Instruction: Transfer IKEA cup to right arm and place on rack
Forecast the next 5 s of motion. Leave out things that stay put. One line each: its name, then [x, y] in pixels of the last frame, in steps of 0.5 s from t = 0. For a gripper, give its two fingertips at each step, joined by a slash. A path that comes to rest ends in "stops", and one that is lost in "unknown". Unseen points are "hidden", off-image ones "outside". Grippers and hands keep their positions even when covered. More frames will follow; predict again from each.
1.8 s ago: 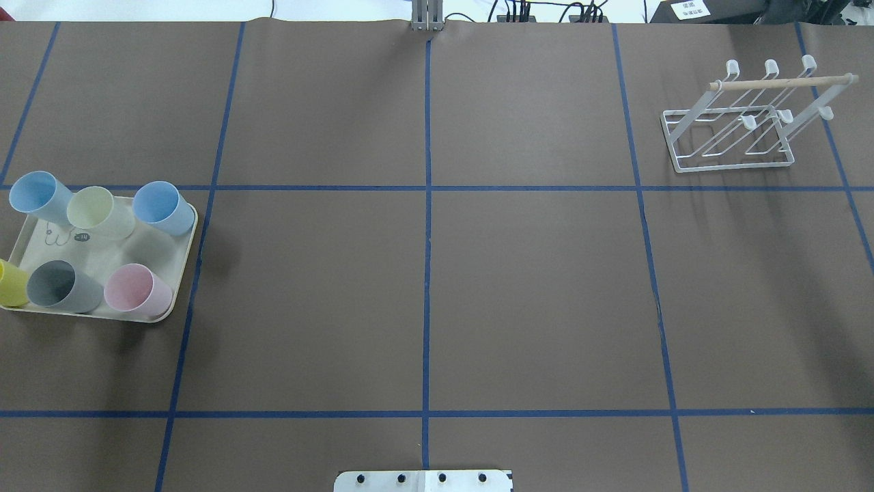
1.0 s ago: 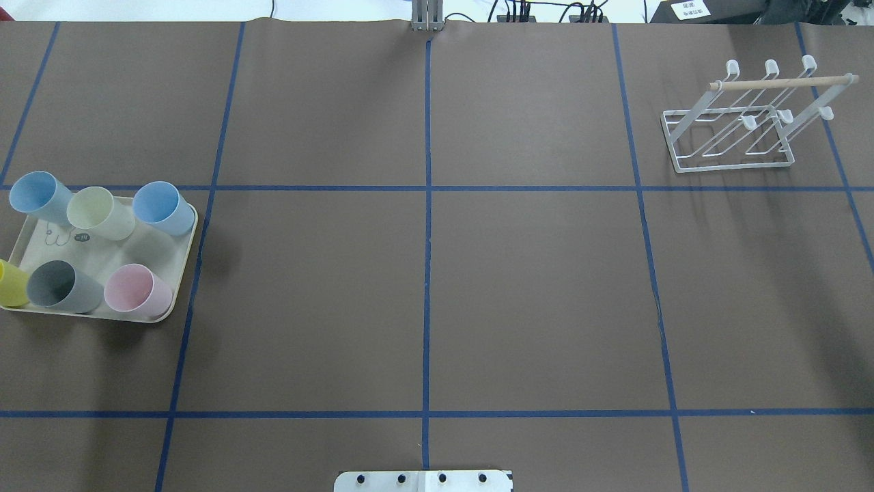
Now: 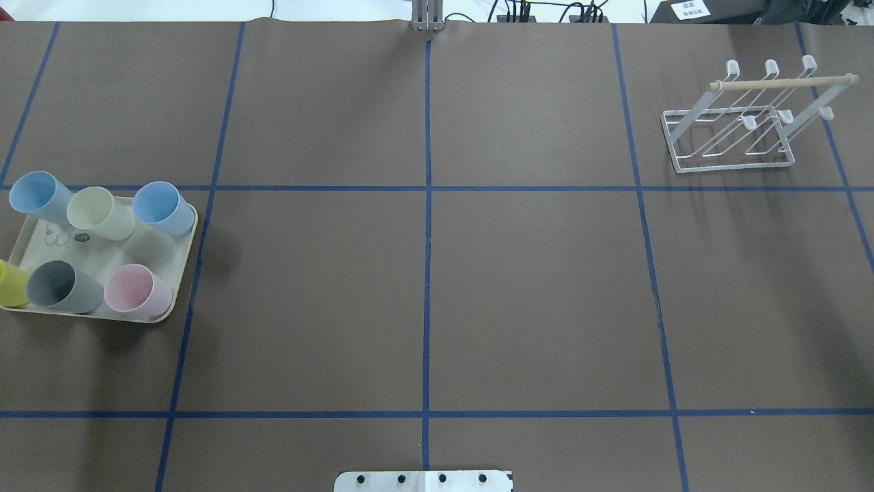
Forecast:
yellow cup: [7, 283] [7, 283] [7, 283] [7, 280] [8, 276] [5, 269] hidden hidden [67, 154] [229, 151] [344, 149]
robot's left gripper: outside outside outside outside outside outside outside outside [45, 168]/[46, 167] [205, 173]/[206, 172] [320, 169]/[321, 167]
robot's right gripper: outside outside [868, 223]/outside [861, 227]/outside [860, 229]/outside [856, 230]/outside [841, 228]/outside [795, 226]/[830, 211] [652, 199]/[690, 192] [543, 175]/[587, 180] [506, 149]/[547, 172]

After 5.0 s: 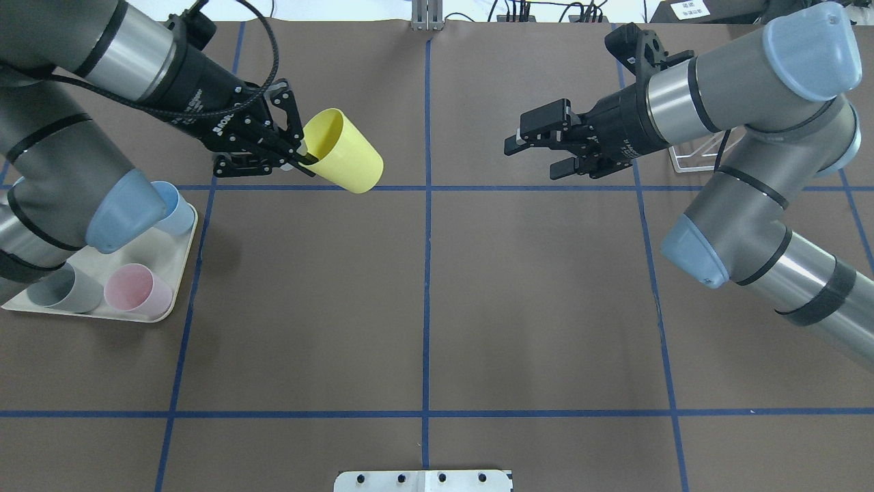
yellow cup: [343, 150] [367, 127] [392, 104] [373, 82] [347, 66] [352, 85] [358, 101] [367, 109] stops
robot's left gripper: [316, 169]/[318, 168] [362, 144]/[364, 142] [369, 134]/[370, 132] [351, 118]/[352, 116] [328, 108]/[328, 105] [325, 121]/[325, 118] [342, 149]/[342, 146] [349, 154]/[350, 151] [352, 158]/[352, 155] [352, 160]/[352, 157] [351, 173]/[352, 145]
robot's right gripper: [507, 150]/[549, 173] [479, 130]/[509, 171] [472, 114]/[487, 165] [446, 102]/[453, 155] [428, 99]/[428, 158] [415, 87]/[412, 150] [408, 83]/[405, 148] [405, 84]/[402, 149] [403, 96]/[399, 158] [398, 104]/[395, 155] [400, 106]/[397, 151]

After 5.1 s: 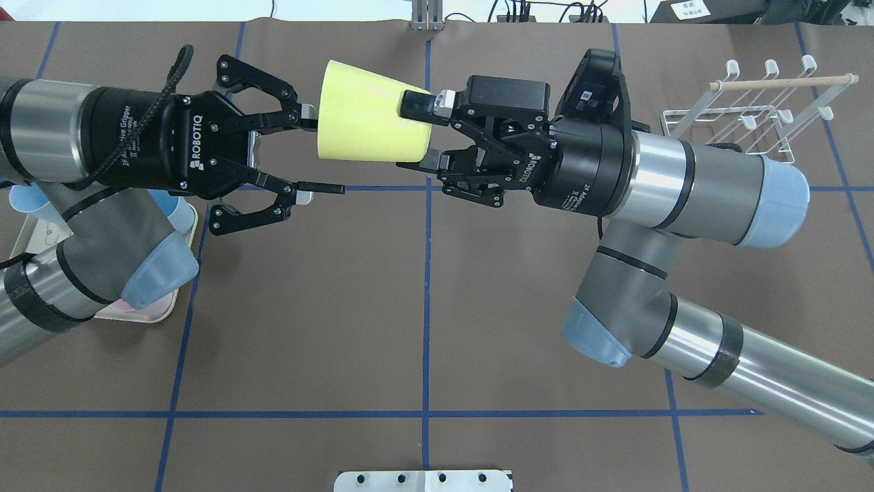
yellow cup: [373, 113] [424, 124] [514, 141] [606, 124] [702, 107] [773, 107] [799, 121] [790, 120] [778, 115] [765, 107] [756, 115]
robot's left gripper: [347, 182]/[350, 135] [306, 216]/[310, 117] [260, 214]/[262, 130] [233, 196]/[247, 127] [220, 176]/[234, 109] [208, 159]/[220, 93] stops
robot's right gripper: [402, 107]/[399, 152] [452, 115]/[443, 156] [535, 135]/[535, 160] [621, 86]/[638, 107] [721, 80]/[743, 98] [785, 101]/[816, 111] [796, 121]/[833, 122] [789, 114]/[828, 110] [769, 109]/[808, 103] [757, 100]/[796, 95] [751, 108]/[789, 103]

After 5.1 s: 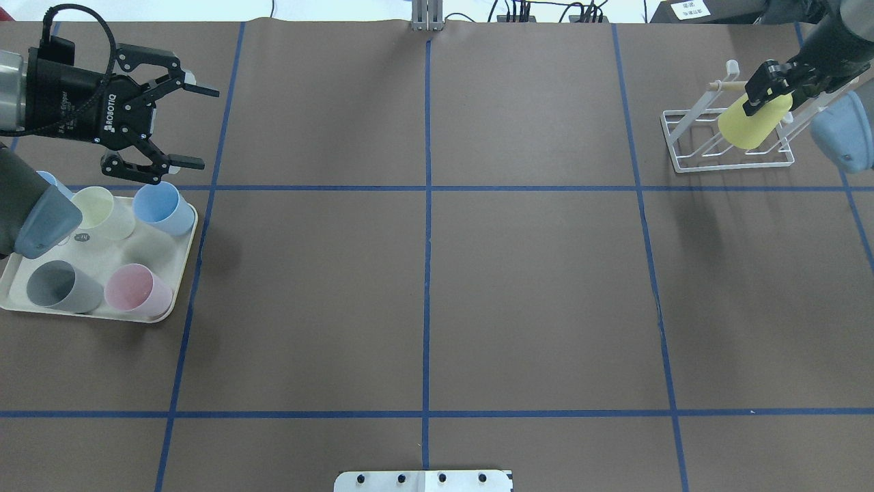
yellow cup: [754, 118] [748, 121] [742, 126] [736, 131] stops
robot's left gripper: [205, 161]/[218, 95] [205, 161]/[217, 96] [168, 164]/[184, 103] [116, 199]/[139, 150] [53, 211]/[77, 175] outside/[27, 162] outside/[15, 188] outside/[32, 253] outside/[33, 280] outside/[41, 277] [15, 286]/[50, 281]
robot's right gripper: [748, 111]/[785, 106] [741, 116]/[777, 111] [735, 112]/[787, 104] [730, 103]/[783, 97] [719, 102]/[773, 101] [712, 104]/[766, 103] [707, 110]/[760, 108] [703, 113]/[756, 111] [699, 117]/[752, 115] stops

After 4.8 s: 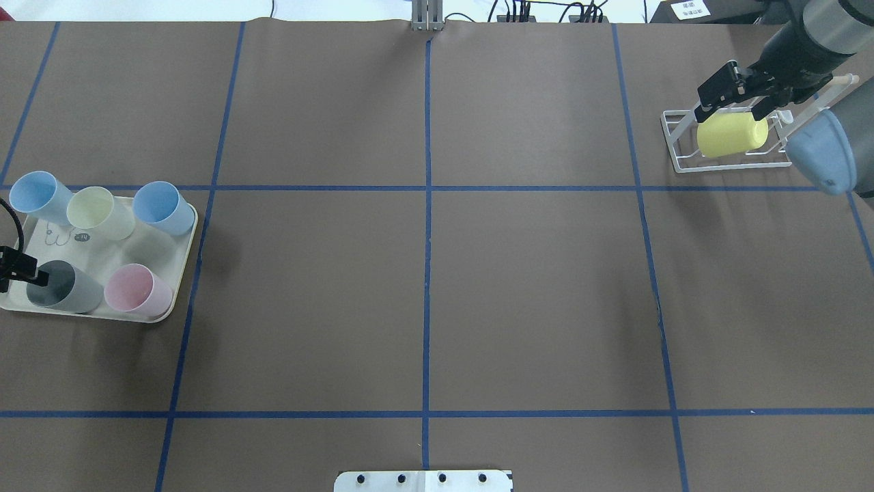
grey cup: [64, 287] [64, 287] [65, 285] [52, 263] [40, 240] [164, 179] [282, 157] [359, 153] [369, 144] [373, 135] [374, 133]
robot's left gripper: [8, 285]/[46, 279] [26, 288]/[56, 284] [41, 286]/[42, 286] [12, 278]/[13, 278] [7, 242]/[9, 242] [115, 171]/[116, 170] [271, 187]/[272, 186] [336, 174]/[336, 173] [343, 173]/[344, 172] [347, 165]/[347, 163] [353, 172]/[352, 170]
robot's right gripper: [698, 119]/[751, 116] [698, 121]/[750, 118] [695, 124]/[747, 121] [692, 125]/[744, 123] [667, 124]/[718, 123] [593, 136]/[639, 148] [554, 127]/[593, 152] [535, 124]/[563, 159] [511, 115]/[531, 157] [475, 127]/[482, 177] [457, 135]/[455, 185]

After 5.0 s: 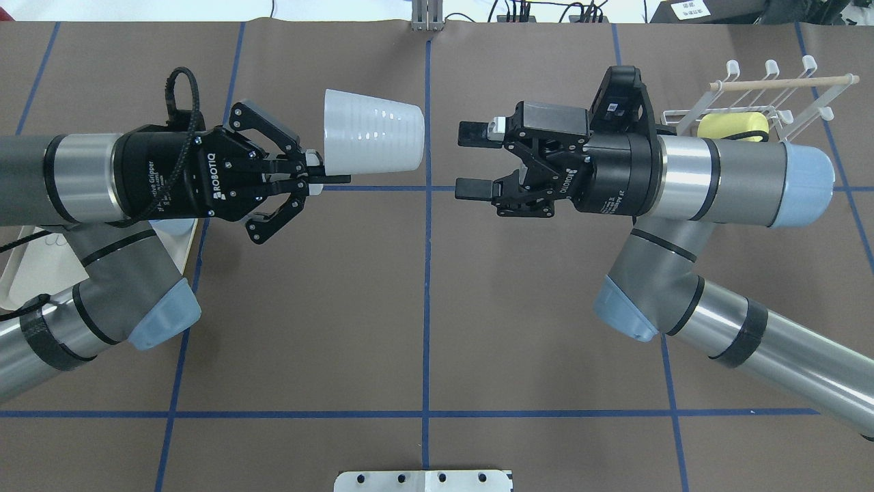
grey cup: [373, 133] [390, 150] [401, 158] [407, 165] [409, 166] [415, 167] [469, 153] [556, 143] [638, 123] [713, 106] [762, 104]
robot's left gripper: [352, 171]/[352, 169] [369, 188]/[369, 186] [380, 194]/[380, 192] [385, 202]/[385, 200] [388, 205]/[388, 202] [386, 223]/[384, 185] [333, 198]/[320, 108] [253, 181]/[256, 107] [173, 128]/[186, 71] [65, 96]/[95, 62] outside/[43, 82]
robot's right gripper: [458, 135]/[456, 185] [446, 136]/[442, 188] [432, 140]/[429, 192] [426, 134]/[424, 186] [419, 141]/[417, 184] [424, 147]/[421, 185] [468, 139]/[460, 176] [568, 126]/[568, 152] [636, 110]/[648, 124] [712, 94]/[729, 102] [778, 92]/[803, 92]

